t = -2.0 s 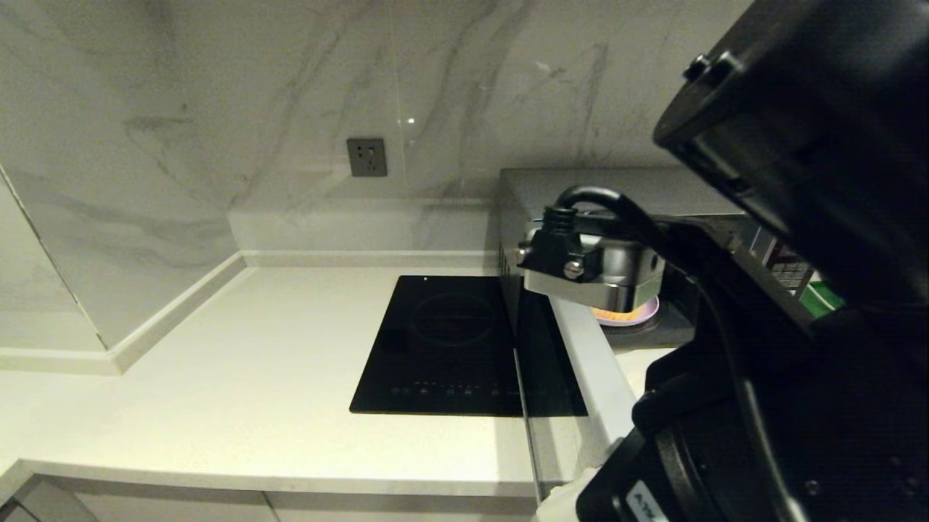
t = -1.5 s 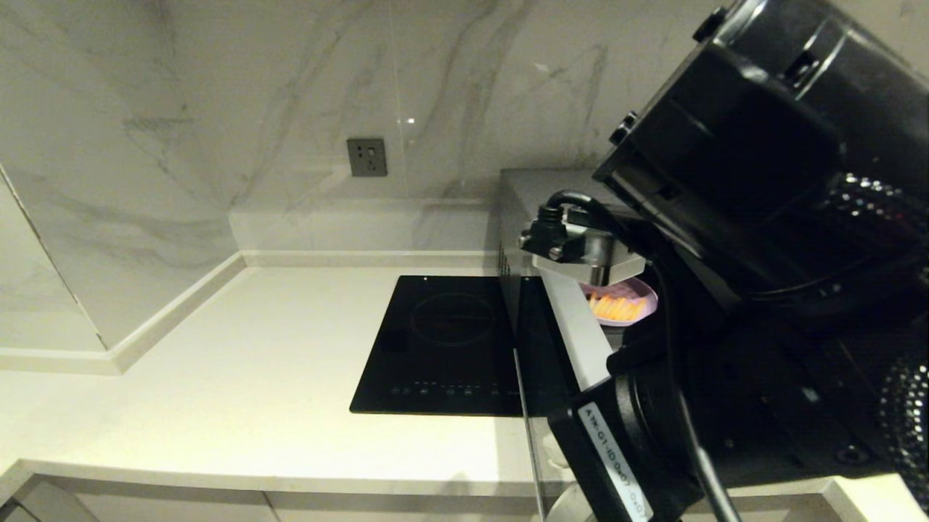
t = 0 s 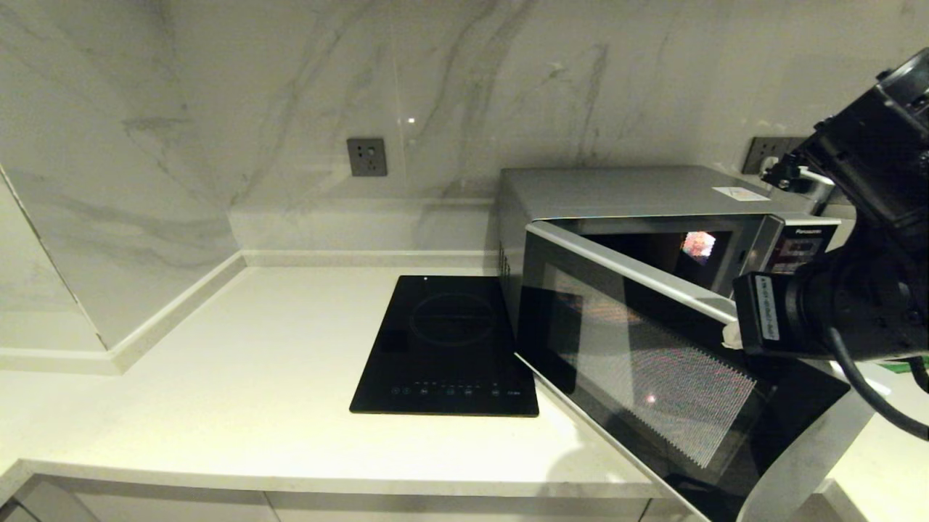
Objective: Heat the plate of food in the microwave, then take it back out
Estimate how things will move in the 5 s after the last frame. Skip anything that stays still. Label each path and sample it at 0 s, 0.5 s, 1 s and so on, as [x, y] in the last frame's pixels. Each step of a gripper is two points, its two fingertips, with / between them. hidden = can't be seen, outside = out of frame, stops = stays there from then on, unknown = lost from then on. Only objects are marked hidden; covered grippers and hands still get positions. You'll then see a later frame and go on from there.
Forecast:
microwave door: [682, 370] [689, 345] [681, 325] [672, 310] [667, 304] [662, 297] [657, 293] stops
robot's right gripper: [741, 346]/[743, 346] [782, 342]/[785, 342] [780, 319]/[783, 320] [807, 294]/[809, 295] [797, 286]/[799, 287] [768, 271]/[770, 272] [753, 264]/[754, 265] [752, 249]/[754, 250] [745, 242]/[747, 243] [736, 239]/[737, 239] [768, 251]/[770, 252]

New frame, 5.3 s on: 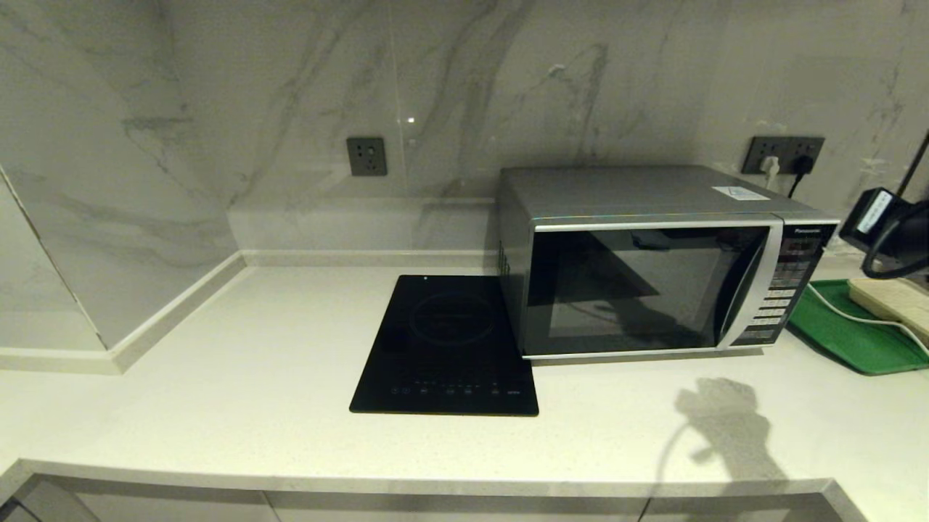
robot's right gripper: [828, 263]/[830, 264] [883, 330]/[884, 331] [826, 366]/[827, 368] [802, 375]/[803, 377] [779, 374]/[779, 376] [772, 362]/[772, 363] [769, 355]/[770, 356] [763, 349]/[763, 350] [754, 340]/[754, 341] [753, 335]/[753, 336] [780, 386]/[780, 387]

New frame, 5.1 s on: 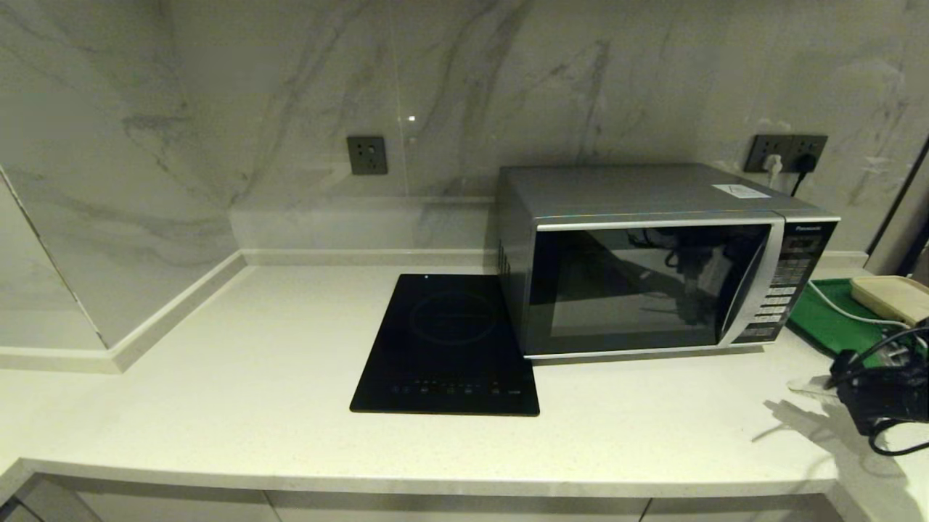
robot's right gripper: [789, 396]/[790, 397] [881, 407]/[882, 409] outside outside stops

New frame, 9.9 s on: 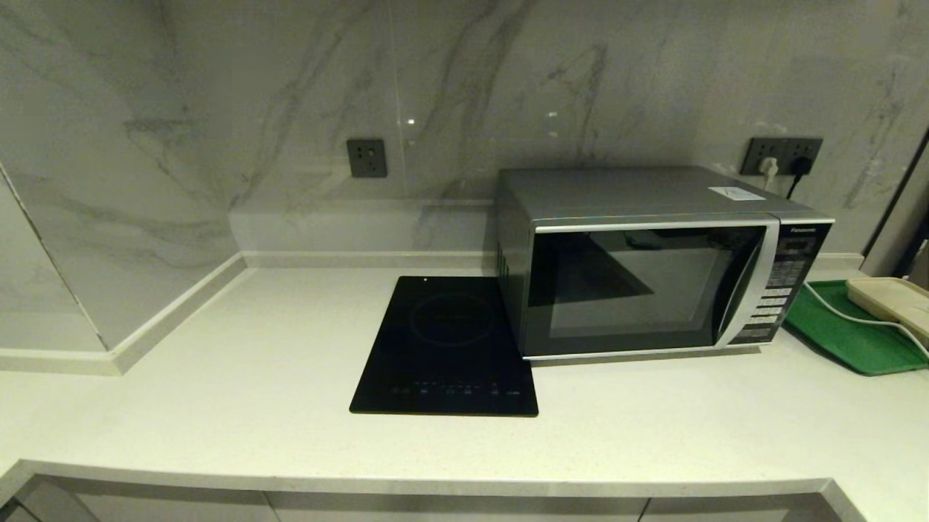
robot's right gripper: outside outside outside [926, 379]/outside [850, 364]/[896, 369] [806, 350]/[881, 361] [769, 322]/[843, 341] [736, 306]/[803, 324] [741, 300]/[804, 320] [756, 299]/[821, 320] [765, 303]/[829, 327]

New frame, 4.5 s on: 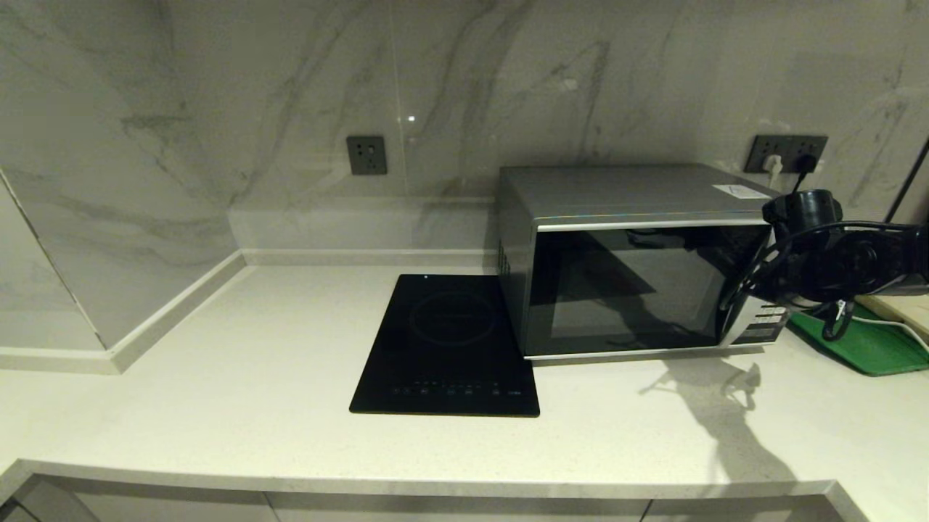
microwave door: [652, 289] [656, 289] [664, 294] [665, 294] [664, 294] [664, 294] [663, 294] [669, 297] [675, 299] [682, 301] [683, 303]
robot's right gripper: [756, 299]/[821, 321] [765, 303]/[830, 328] [777, 302]/[841, 332] [784, 305]/[852, 338] [776, 316]/[847, 351] [737, 298]/[800, 326] [750, 298]/[810, 326] [777, 298]/[839, 330] [802, 313]/[869, 353] [760, 351]/[809, 376] [811, 338]/[813, 339]

